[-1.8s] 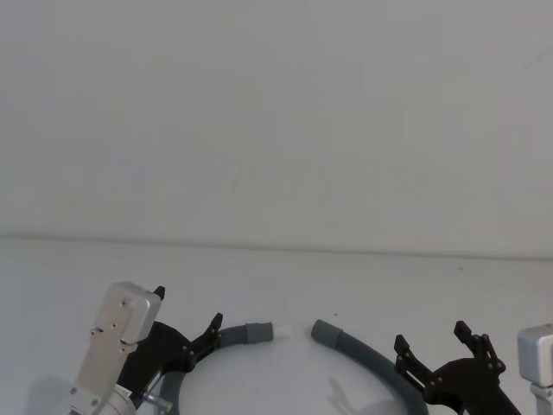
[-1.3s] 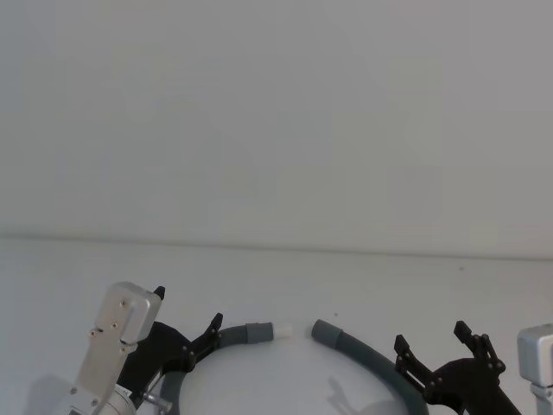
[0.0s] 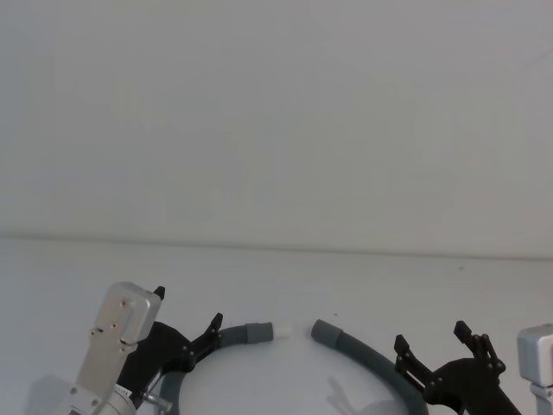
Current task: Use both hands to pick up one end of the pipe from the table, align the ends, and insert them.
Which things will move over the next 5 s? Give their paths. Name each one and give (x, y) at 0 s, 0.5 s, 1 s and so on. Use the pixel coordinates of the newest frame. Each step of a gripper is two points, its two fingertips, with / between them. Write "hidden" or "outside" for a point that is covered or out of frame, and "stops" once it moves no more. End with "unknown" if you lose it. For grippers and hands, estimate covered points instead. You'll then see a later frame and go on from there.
robot's left gripper: (165, 289)/(220, 317) (165, 289)/(220, 317) (165, 289)/(220, 317) (173, 294)/(225, 324) (183, 289)/(228, 325) (190, 290)/(228, 330) (191, 294)/(223, 336) (199, 295)/(229, 337) (207, 295)/(235, 336) (220, 294)/(246, 335) (233, 297)/(258, 337)

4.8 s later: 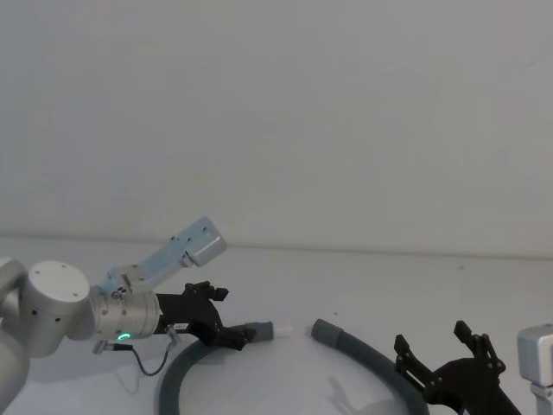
robot's left gripper: (229, 295)/(254, 335) (240, 301)/(263, 341) (244, 304)/(267, 344) (246, 304)/(268, 344) (251, 308)/(272, 348) (250, 314)/(272, 354) (252, 320)/(269, 352) (255, 328)/(263, 343) stops
robot's right gripper: (396, 339)/(454, 323) (396, 339)/(454, 323) (396, 339)/(454, 323) (396, 339)/(454, 323) (396, 339)/(454, 323) (396, 339)/(454, 323) (396, 339)/(454, 323) (396, 339)/(454, 323) (396, 339)/(454, 323) (396, 339)/(454, 323) (375, 333)/(432, 311)

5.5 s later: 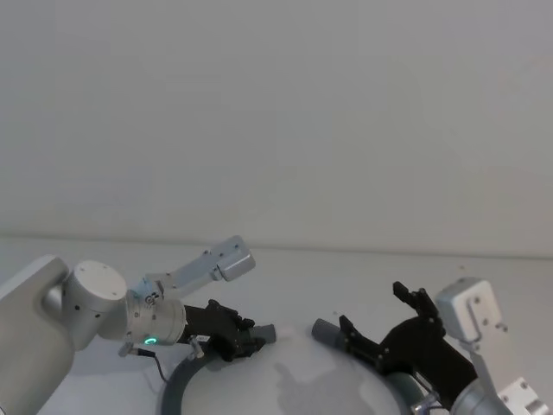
robot's right gripper: (340, 321)/(391, 286) (334, 319)/(379, 280) (346, 347)/(387, 310) (358, 358)/(399, 325) (365, 373)/(405, 341) (367, 379)/(407, 348) (364, 371)/(405, 345) (364, 374)/(405, 349) (367, 376)/(403, 354) (377, 371)/(394, 360) (382, 369)/(391, 363)

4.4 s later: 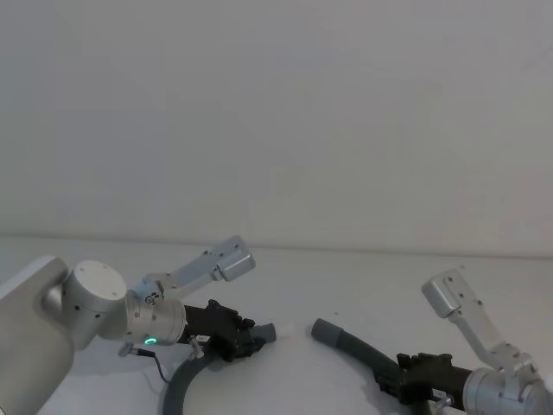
gray corrugated hose: (296, 370) (296, 370) (296, 370) (296, 370) (297, 366) (299, 358) (302, 351) (304, 348) stops
robot's left gripper: (255, 328)/(263, 343) (255, 328)/(263, 343) (255, 328)/(263, 343) (255, 328)/(263, 343) (255, 327)/(263, 342) (257, 318)/(264, 333) (256, 299)/(263, 315) (264, 284)/(270, 301) (275, 269)/(280, 288) (271, 264)/(275, 285) (271, 271)/(274, 292)
robot's right gripper: (374, 372)/(396, 359) (382, 369)/(391, 363) (383, 368)/(391, 363) (383, 368)/(391, 363) (383, 358)/(390, 355) (388, 336)/(390, 335) (396, 338)/(398, 337) (399, 343)/(401, 342) (403, 346)/(404, 345) (409, 350)/(410, 349) (415, 353)/(417, 351)

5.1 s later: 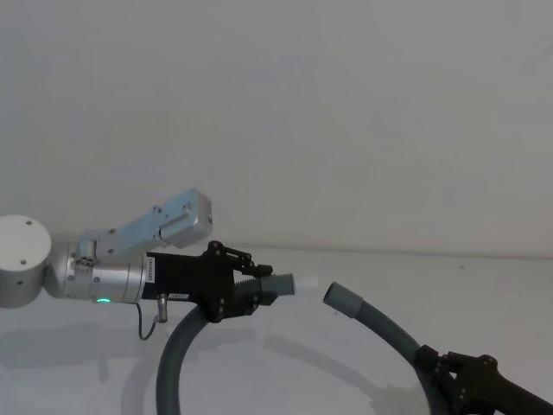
robot's left gripper: (273, 274)/(276, 295) (271, 281)/(273, 303) (265, 278)/(267, 300) (270, 282)/(270, 305) (274, 286)/(273, 308) (275, 286)/(273, 309) (278, 287)/(275, 310) (279, 290)/(276, 312) (277, 293)/(273, 316) stops
robot's right gripper: (417, 353)/(418, 352) (422, 353)/(423, 352) (423, 357)/(424, 356) (422, 360)/(423, 359) (422, 360)/(423, 358) (421, 360)/(422, 358) (418, 360)/(419, 359) (416, 359)/(417, 358) (415, 359)/(416, 357) (414, 360)/(415, 358) (412, 365)/(413, 363)

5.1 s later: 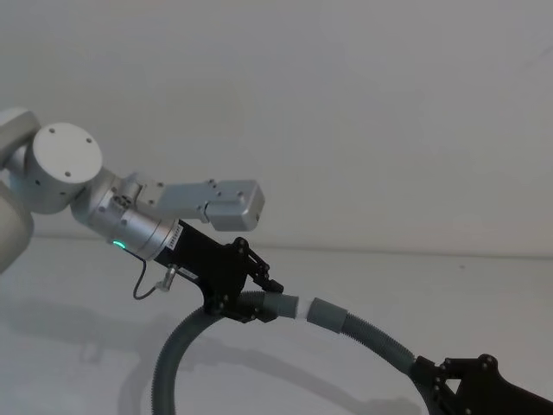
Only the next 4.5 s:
robot's left gripper: (282, 296)/(275, 317) (288, 296)/(281, 317) (292, 299)/(284, 320) (292, 309)/(284, 330) (291, 316)/(282, 338) (289, 316)/(280, 338) (299, 322)/(291, 343) (310, 321)/(302, 343) (314, 320)/(306, 342) (315, 320)/(307, 342)

